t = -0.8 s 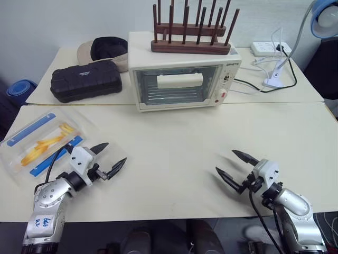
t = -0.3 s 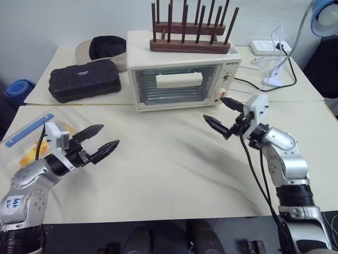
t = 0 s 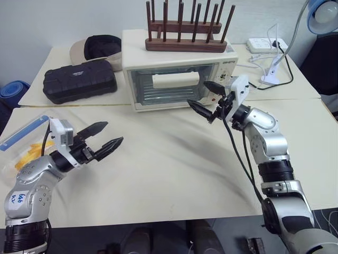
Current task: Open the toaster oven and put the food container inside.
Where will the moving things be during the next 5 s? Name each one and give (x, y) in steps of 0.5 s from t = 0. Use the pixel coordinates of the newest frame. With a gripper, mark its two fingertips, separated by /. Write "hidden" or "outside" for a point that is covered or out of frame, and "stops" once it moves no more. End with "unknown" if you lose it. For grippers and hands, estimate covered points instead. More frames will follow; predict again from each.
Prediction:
glass toaster oven door: (172, 85) (173, 97) (175, 107) (176, 122) (178, 126) (176, 127) (174, 127) (174, 127) (174, 127) (176, 127) (180, 127)
clear food container with blue clips: (36, 147) (36, 147) (36, 147) (40, 146) (41, 146) (38, 147) (36, 147) (73, 144) (140, 125) (171, 119) (176, 121)
left gripper: (108, 122)/(124, 138) (108, 110)/(121, 120) (134, 98)/(139, 102) (146, 121)/(148, 124) (43, 135)/(45, 138) (13, 150)/(14, 152) (12, 161)/(14, 164) (43, 151)/(44, 156) (112, 126)/(112, 134) (136, 125)/(137, 132) (132, 141)/(133, 144)
right gripper: (203, 83)/(187, 100) (201, 100)/(187, 121) (202, 112)/(189, 134) (236, 130)/(221, 150) (212, 122)/(201, 148) (198, 119)/(189, 147) (192, 121)/(185, 152) (199, 126)/(191, 156) (212, 129)/(201, 158) (211, 143)/(203, 163) (201, 163)/(199, 171)

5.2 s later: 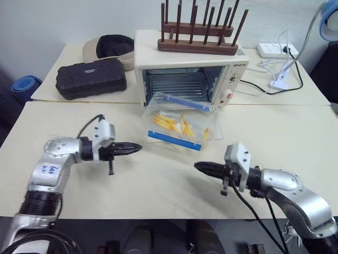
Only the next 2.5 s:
glass toaster oven door: (184, 126) (178, 126) (177, 126) (173, 126) (171, 109) (172, 84)
clear food container with blue clips: (180, 121) (177, 99) (172, 87) (167, 86) (166, 86) (170, 86)
left gripper: (142, 146)/(142, 148) (160, 122)/(161, 124) (147, 116)/(150, 121) (119, 128)/(125, 144) (98, 129)/(108, 150) (87, 127)/(100, 146)
right gripper: (194, 164)/(194, 166) (202, 117)/(201, 120) (200, 103)/(200, 105) (211, 121)/(210, 123) (210, 116)/(209, 118) (214, 85)/(213, 87)

